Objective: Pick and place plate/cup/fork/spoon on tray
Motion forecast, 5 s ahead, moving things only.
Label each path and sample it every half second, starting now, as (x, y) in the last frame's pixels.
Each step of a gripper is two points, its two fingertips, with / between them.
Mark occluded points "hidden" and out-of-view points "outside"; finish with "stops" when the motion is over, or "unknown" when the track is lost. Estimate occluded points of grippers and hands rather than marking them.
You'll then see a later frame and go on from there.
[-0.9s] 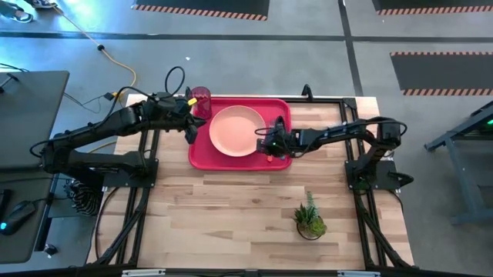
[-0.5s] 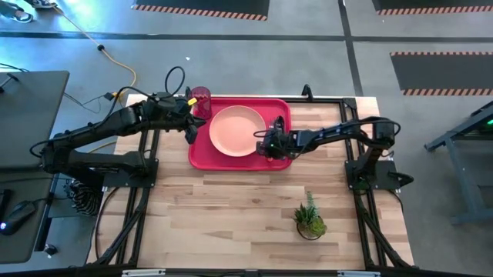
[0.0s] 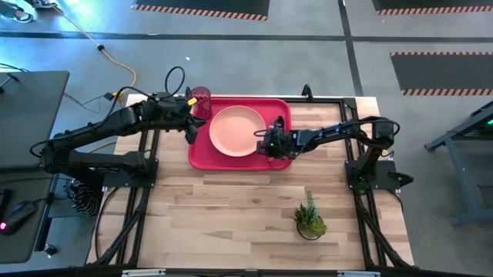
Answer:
robot's left gripper: (205, 120)/(206, 122) (205, 120)/(206, 122) (205, 120)/(206, 121) (205, 118)/(205, 119) (197, 127)/(197, 128) (193, 136)/(193, 137) (194, 146)/(194, 147) stops
robot's right gripper: (264, 154)/(267, 154) (264, 154)/(266, 154) (259, 141)/(261, 141) (262, 124)/(264, 123) (261, 115)/(262, 113) (264, 103)/(265, 101) (272, 98)/(273, 96) (317, 105)/(318, 102) (317, 130)/(317, 127) (308, 143)/(308, 141) (306, 149)/(305, 146)

